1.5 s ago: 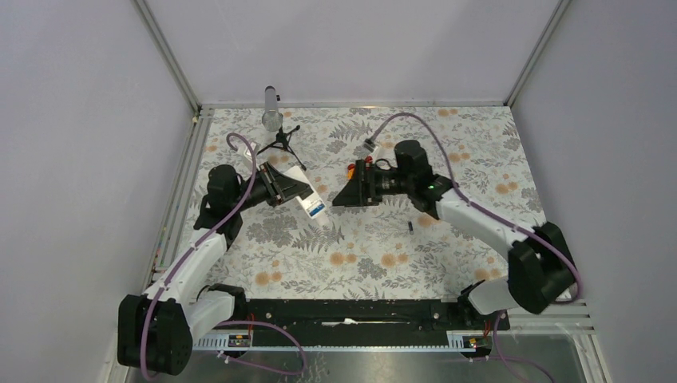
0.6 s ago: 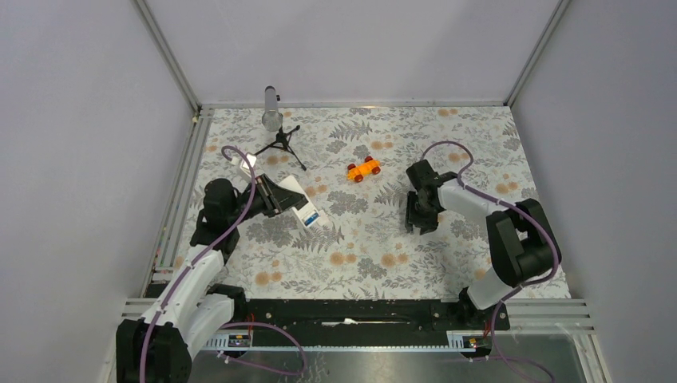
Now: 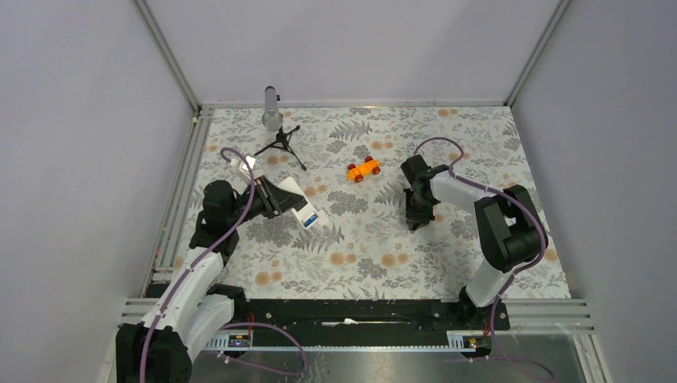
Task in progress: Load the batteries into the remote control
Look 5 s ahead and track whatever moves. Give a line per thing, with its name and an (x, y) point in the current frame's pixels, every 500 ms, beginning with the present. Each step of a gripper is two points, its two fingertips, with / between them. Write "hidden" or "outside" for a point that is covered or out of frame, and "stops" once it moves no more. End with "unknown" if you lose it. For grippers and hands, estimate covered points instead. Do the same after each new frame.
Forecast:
white remote control: (298, 202) (298, 201) (298, 200) (304, 198) (319, 209) (326, 217) (329, 221) (331, 227) (330, 227) (323, 226) (307, 225)
small dark battery: (410, 226) hidden hidden hidden hidden hidden hidden hidden (373, 270) stops
robot's left gripper: (301, 197)/(303, 196) (300, 196)/(302, 195) (300, 192)/(302, 192) (307, 192)/(309, 191) (324, 204)/(324, 202) (333, 211)/(333, 209) (342, 219)/(343, 217) (344, 227)/(346, 225) (344, 229)/(345, 228) (329, 225)/(331, 223) (308, 218)/(310, 216)
robot's right gripper: (411, 228)/(415, 228) (413, 228)/(414, 228) (394, 202)/(396, 202) (363, 192)/(364, 191) (352, 198)/(353, 196) (346, 230)/(346, 227) (350, 234)/(350, 231) (347, 242)/(347, 238) (343, 244)/(344, 240) (368, 247)/(377, 237) (365, 265)/(376, 254)

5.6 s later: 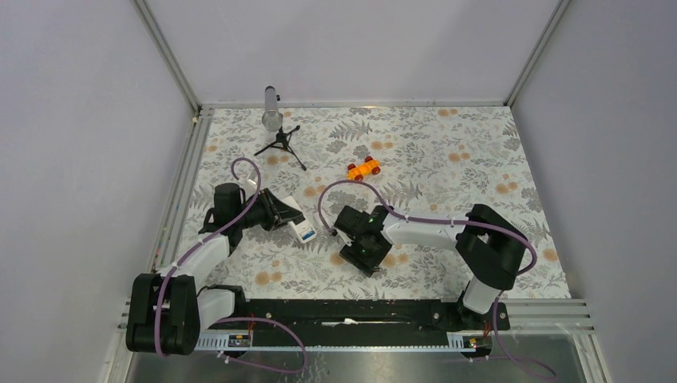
white remote control: (298, 220) (298, 220) (297, 219) (295, 218) (291, 215) (288, 214) (284, 212) (281, 211) stops
small dark battery: (374, 272) (377, 253) (380, 234) hidden hidden hidden hidden hidden hidden hidden hidden
robot's left gripper: (300, 215)/(301, 213) (299, 215)/(301, 212) (298, 214)/(300, 212) (296, 212)/(298, 210) (290, 209)/(292, 207) (288, 209)/(290, 206) (286, 208)/(288, 206) (281, 207)/(284, 204) stops
robot's right gripper: (368, 275)/(378, 261) (373, 263)/(375, 261) (379, 230)/(384, 232) (361, 210)/(377, 208) (381, 232)/(386, 217) (378, 237)/(379, 220) (379, 235)/(379, 227) (365, 230)/(365, 219) (364, 226)/(363, 215) (356, 231)/(354, 219) (354, 227)/(354, 225)

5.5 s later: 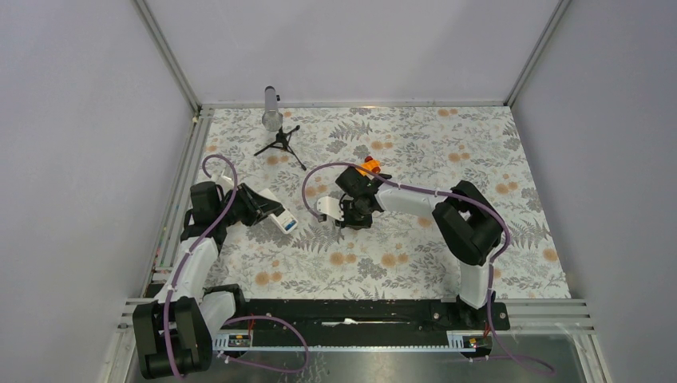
white remote control: (278, 211) (293, 212) (311, 214) (329, 216) (329, 218) (329, 219) (329, 219) (329, 218) (329, 215) (327, 209) (317, 191)
small dark battery: hidden hidden hidden hidden hidden hidden hidden hidden hidden (335, 224) (331, 204)
robot's left gripper: (278, 207)/(280, 204) (285, 207)/(287, 205) (322, 219)/(324, 217) (336, 214)/(338, 212) (338, 215)/(340, 213) (338, 215)/(340, 213) (338, 215)/(340, 213) (339, 214)/(341, 212) (339, 213)/(341, 211) (334, 206)/(334, 205) (320, 184)/(321, 183)
robot's right gripper: (357, 228)/(357, 226) (362, 228)/(362, 228) (365, 216)/(365, 216) (351, 230)/(351, 230) (344, 233)/(344, 233) (341, 232)/(341, 232) (342, 234)/(341, 230) (342, 235)/(340, 229) (340, 237)/(341, 209) (334, 208)/(360, 190) (365, 158)/(383, 172)

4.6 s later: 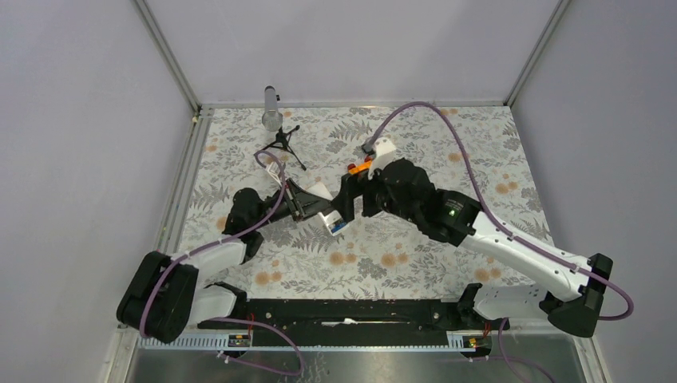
white remote control: (327, 208) (316, 188) (306, 172) (303, 168) stops
small dark battery: (335, 224) (330, 200) (323, 179) (319, 173) stops
robot's left gripper: (332, 203)/(332, 202) (318, 181)/(319, 179) (306, 164)/(305, 162) (303, 161)/(301, 159) stops
robot's right gripper: (333, 201)/(360, 189) (361, 157)/(377, 173) (338, 159)/(347, 178) (330, 156)/(337, 176) (323, 156)/(328, 171) (320, 160)/(326, 174) (317, 157)/(326, 176) (318, 153)/(323, 169) (318, 157)/(322, 169) (319, 162)/(322, 171) (317, 171)/(319, 178)

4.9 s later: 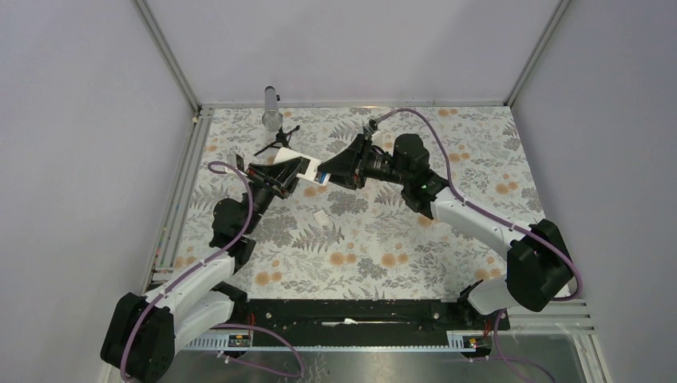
white remote control: (303, 166) (300, 165) (299, 164) (299, 164) (301, 163) (302, 163) (303, 163) (298, 161) (297, 165) (265, 184) (243, 199)
small dark battery: (320, 173) (318, 172) (317, 172) (317, 171) (319, 171) (320, 172) (320, 172) (316, 168) (316, 174) (282, 192) (258, 208)
robot's left gripper: (304, 159)/(302, 157) (303, 157)/(301, 155) (300, 157)/(298, 155) (300, 157)/(299, 155) (301, 153)/(299, 152) (302, 154)/(301, 152) (304, 155)/(302, 153) (299, 154)/(297, 151) (300, 157)/(299, 154) (266, 177)/(268, 174) (240, 194)/(244, 191)
robot's right gripper: (318, 168)/(320, 175) (315, 165)/(320, 182) (314, 159)/(318, 174) (314, 160)/(316, 173) (315, 161)/(316, 169) (317, 163)/(318, 167) (321, 163)/(328, 166) (318, 157)/(330, 167) (318, 164)/(330, 169) (326, 187)/(344, 185) (306, 222)/(317, 215)

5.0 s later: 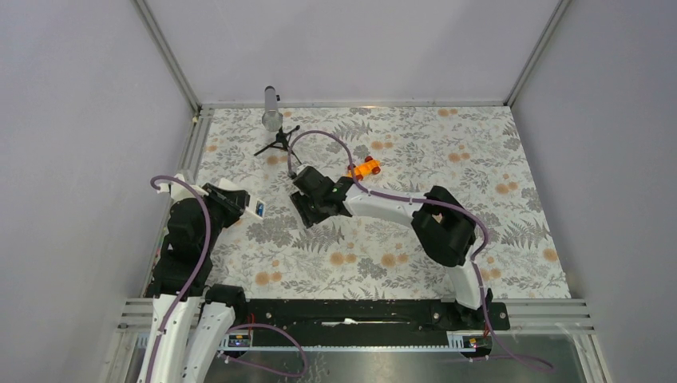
white remote control: (242, 199) (242, 199) (244, 200) (259, 192) (273, 178) (270, 170) (266, 166) (265, 166) (267, 170) stops
small dark battery: (258, 208) (258, 208) (260, 208) (276, 200) (292, 184) (291, 172) (286, 168) (285, 167) hidden hidden hidden
white battery cover: hidden hidden hidden (319, 183) (295, 172) (287, 163) (282, 163) (282, 163) (289, 168) stops
robot's left gripper: (240, 194)/(244, 191) (241, 195)/(244, 192) (243, 195)/(246, 192) (258, 189)/(261, 186) (278, 172)/(278, 170) (268, 162)/(266, 159) (266, 160)/(264, 157) (264, 160)/(262, 157) (267, 164)/(265, 161) stops
robot's right gripper: (305, 222)/(317, 215) (313, 222)/(319, 219) (316, 219)/(316, 219) (319, 181)/(319, 181) (295, 162)/(295, 162) (288, 155)/(288, 155) (283, 158)/(283, 158) (284, 157)/(284, 157) (292, 164)/(292, 164) (296, 163)/(295, 164) (297, 163)/(297, 167)

